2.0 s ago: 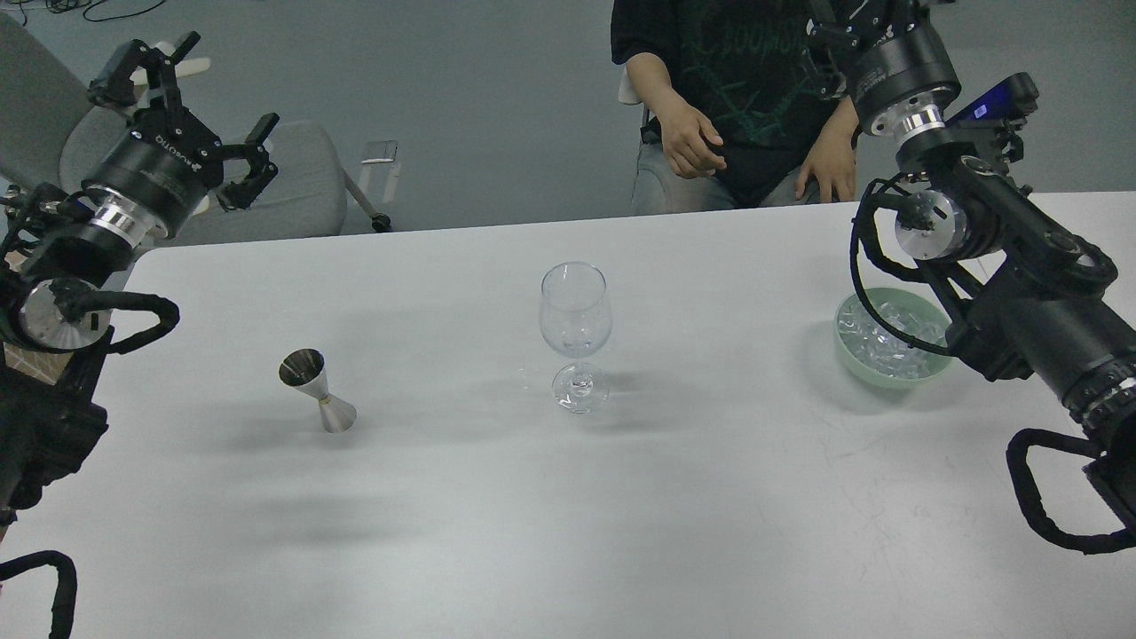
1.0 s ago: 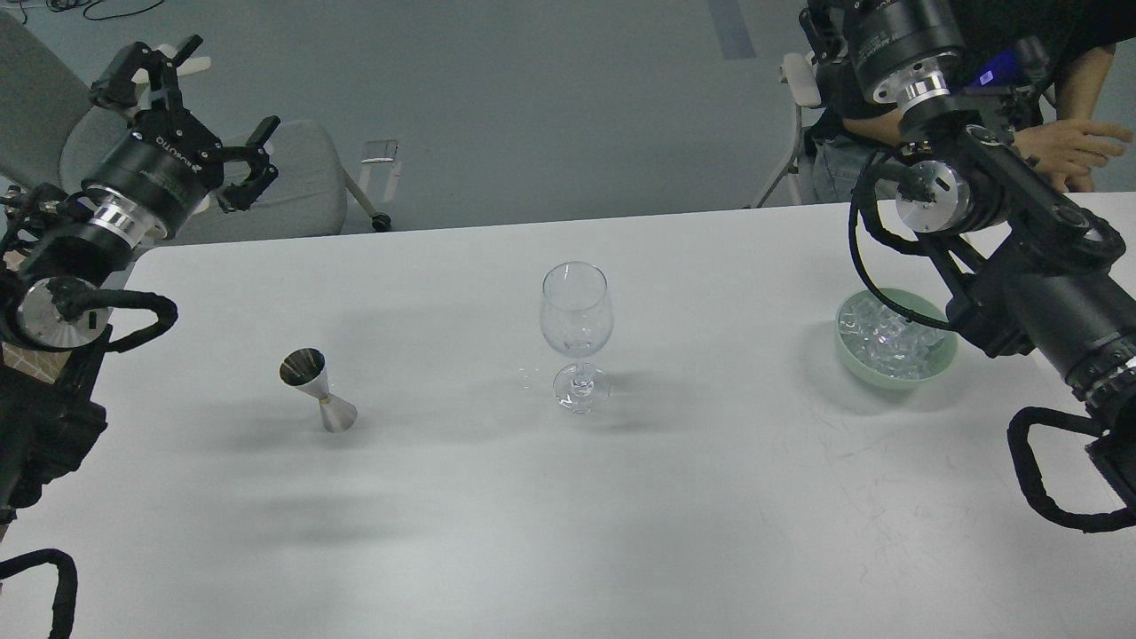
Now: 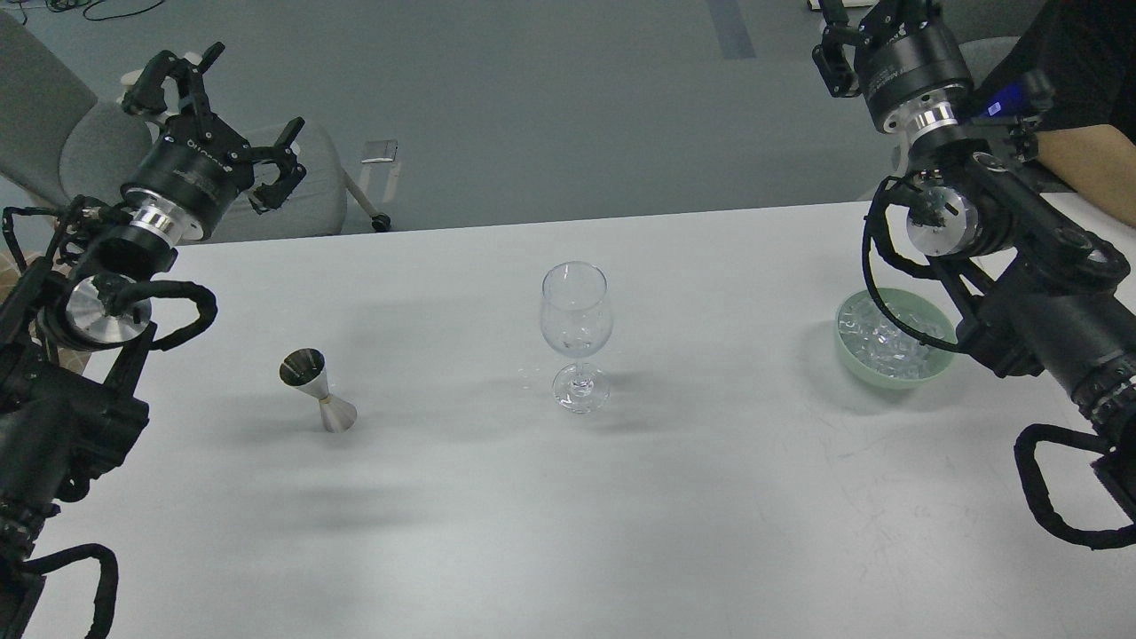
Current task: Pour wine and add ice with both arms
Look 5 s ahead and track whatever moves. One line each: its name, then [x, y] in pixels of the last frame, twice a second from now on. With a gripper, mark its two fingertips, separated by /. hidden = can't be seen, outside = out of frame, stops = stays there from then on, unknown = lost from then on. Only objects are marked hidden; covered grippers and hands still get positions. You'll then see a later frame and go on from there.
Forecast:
robot's left gripper: [216, 45]/[294, 112] [206, 32]/[288, 98] [234, 44]/[310, 112] [203, 75]/[284, 148] [114, 232]/[211, 286] [147, 378]/[239, 410] [254, 386]/[332, 413] [254, 388]/[330, 410] [271, 381]/[339, 402] [300, 375]/[341, 390] [306, 365]/[337, 376]
robot's right gripper: outside outside/[779, 6] outside/[765, 24] outside/[772, 27] outside/[779, 32] outside/[778, 49] outside/[780, 59] outside/[783, 67] outside/[782, 71] [831, 0]/[783, 76] [832, 6]/[784, 81]

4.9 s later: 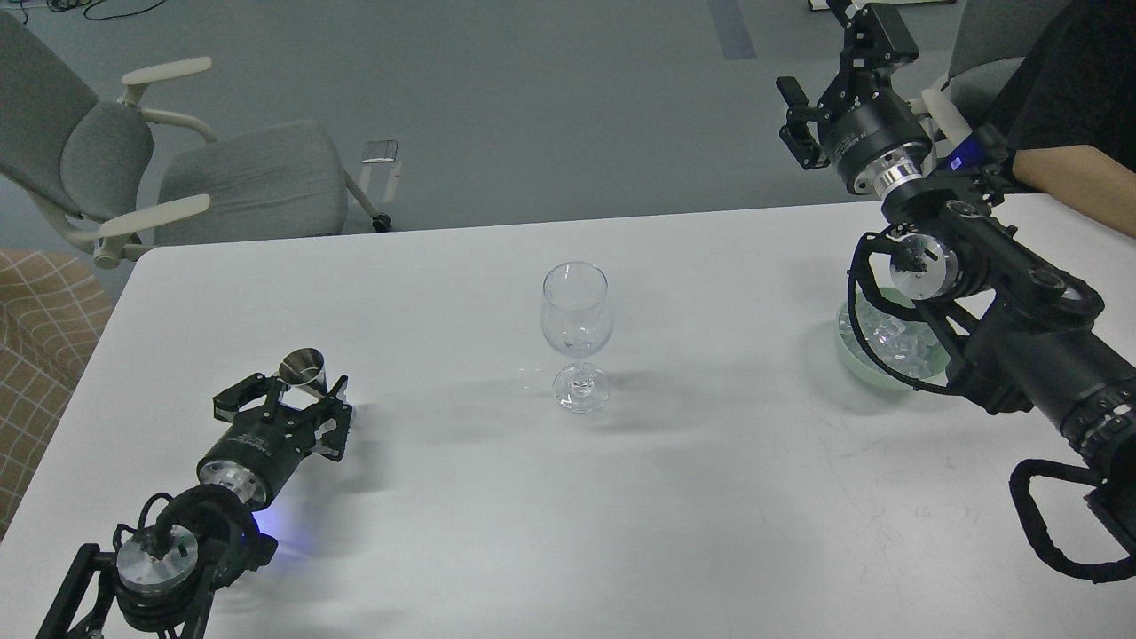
steel jigger: [316, 389] [316, 383] [319, 372] [365, 312] [420, 258] [452, 236] [476, 244] [485, 248] [498, 253] [507, 255] [511, 253]
robot's left gripper: [305, 364]/[337, 376] [324, 371]/[325, 372] [327, 358]/[327, 358] [370, 296]/[370, 296] [438, 248]/[438, 248] [466, 232]/[466, 232] [491, 237]/[491, 237] [495, 237]/[495, 237] [510, 240]/[510, 240] [515, 243]/[515, 243] [519, 237]/[519, 237]

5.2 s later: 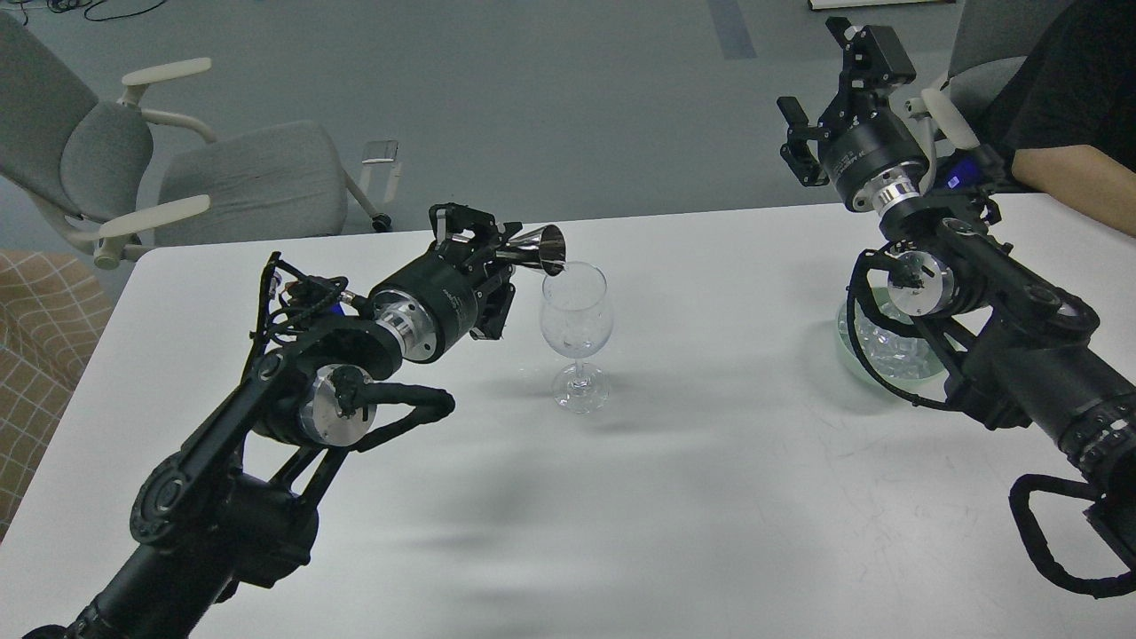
steel jigger: [513, 252] [503, 239] [503, 230] [484, 214] [458, 206] [333, 269] [328, 347] [329, 375] [328, 387] stops
robot's left gripper: [517, 233]/[517, 233] [508, 219]/[508, 219] [511, 206]/[511, 206] [498, 190]/[498, 190] [459, 178]/[459, 178] [347, 265]/[347, 265] [335, 347]/[343, 350] [322, 356]/[355, 369] [301, 356]/[368, 382] [272, 375]/[343, 403] [104, 389]/[188, 427]

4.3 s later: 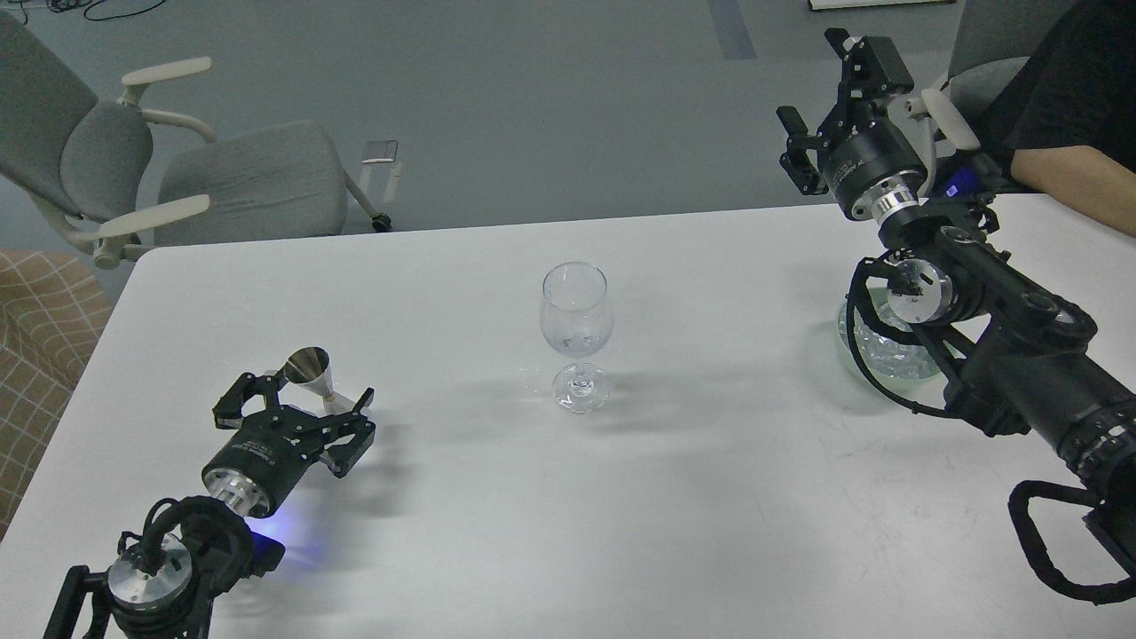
clear ice cube: [882, 323] [882, 323] [882, 323] [882, 323] [882, 323] [882, 323] [882, 323] [882, 323] [883, 321] [887, 265] [772, 171]
robot's left gripper: [296, 362]/[366, 390] [182, 405]/[260, 438] outside/[50, 280] [85, 59]/[164, 136] [179, 70]/[247, 145] [198, 82]/[265, 155] stops
robot's right gripper: [830, 39]/[784, 110] [832, 38]/[786, 109] [838, 30]/[793, 102] [874, 90]/[872, 151] [919, 265]/[978, 241] [901, 344]/[951, 312] [886, 343]/[924, 319] [861, 342]/[892, 323] [878, 334]/[881, 332] [879, 261]/[879, 261] [757, 178]/[757, 178]

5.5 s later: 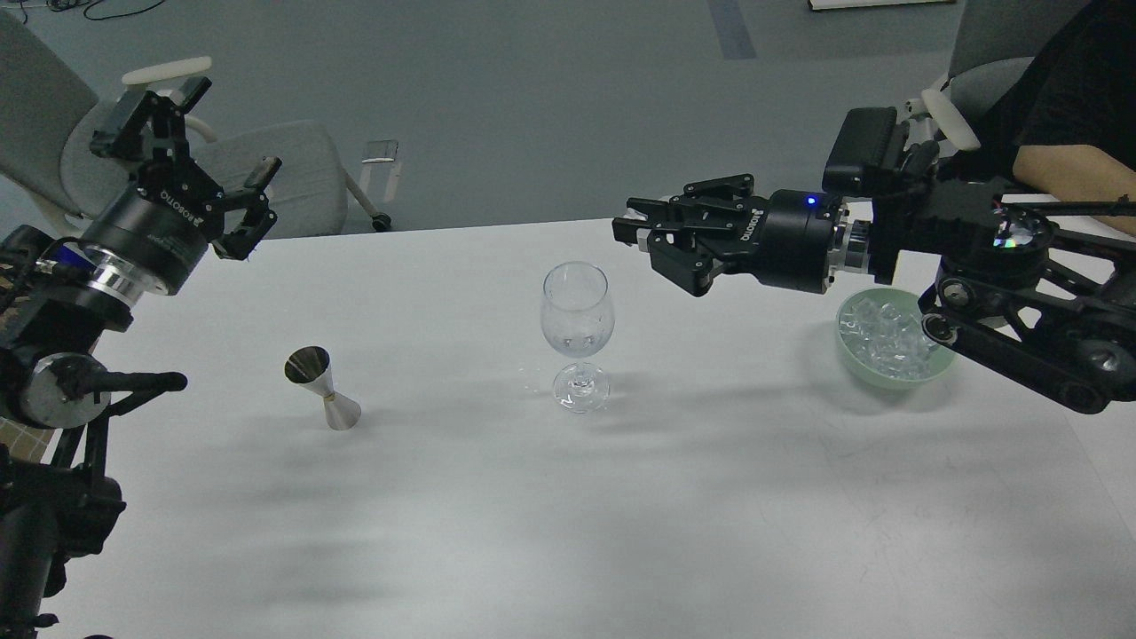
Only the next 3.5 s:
clear ice cube: [632, 220] [595, 232] [566, 243] [561, 259] [568, 329] [575, 335] stops
robot's right gripper: [615, 233]/[615, 233] [573, 265]/[573, 265] [555, 259]/[555, 259] [546, 280]/[560, 258] [545, 285]/[565, 253] [570, 101]/[621, 70] outside outside/[692, 44]

